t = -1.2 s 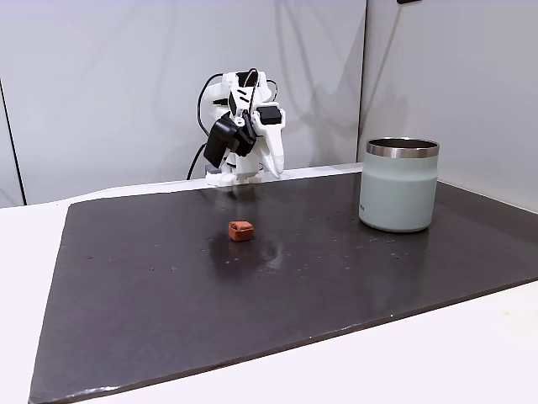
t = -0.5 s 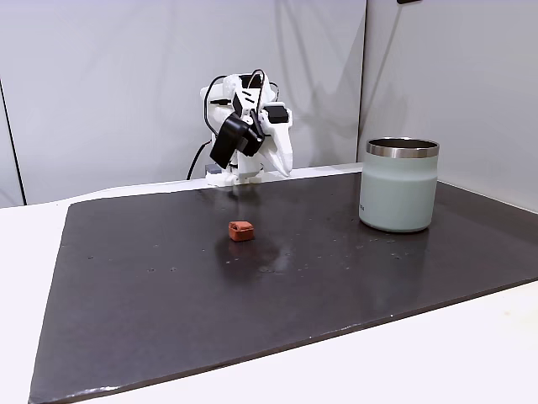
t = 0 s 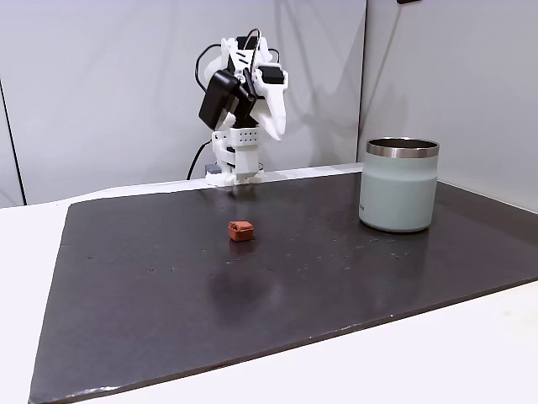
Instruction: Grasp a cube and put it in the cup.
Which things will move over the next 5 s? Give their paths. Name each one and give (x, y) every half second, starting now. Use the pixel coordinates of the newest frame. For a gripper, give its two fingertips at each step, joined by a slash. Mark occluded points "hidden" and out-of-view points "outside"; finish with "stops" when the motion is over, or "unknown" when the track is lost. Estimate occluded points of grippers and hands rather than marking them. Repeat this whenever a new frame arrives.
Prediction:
small red-orange cube: (241, 231) (241, 231) (241, 231) (241, 231) (241, 231) (241, 231) (241, 231) (241, 231) (240, 231) (236, 230) (242, 199)
white robot gripper: (282, 135)/(278, 140) (263, 138)/(260, 142) (257, 167)/(254, 171) (253, 182)/(250, 182) (248, 196)/(240, 191) (245, 212)/(230, 200) (245, 231)/(231, 216) (244, 243)/(232, 228) (240, 241)/(231, 229) (232, 239)/(227, 229) (239, 205)/(234, 198)

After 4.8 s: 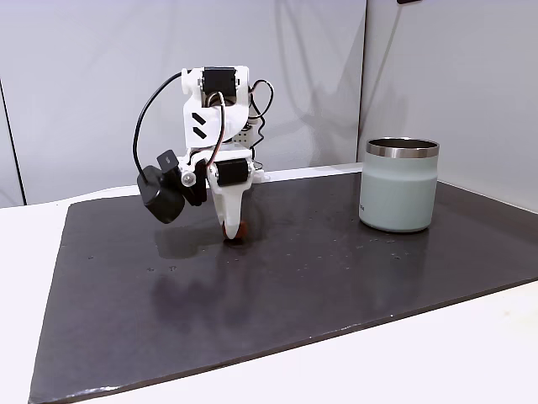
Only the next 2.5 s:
small red-orange cube: (235, 229) (253, 153) (267, 92) (346, 89) (383, 120) (395, 127)
white robot gripper: (231, 237)/(226, 227) (250, 157)/(245, 154) (266, 89)/(260, 96) (351, 87)/(336, 93) (391, 119)/(373, 125) (403, 127)/(384, 132)

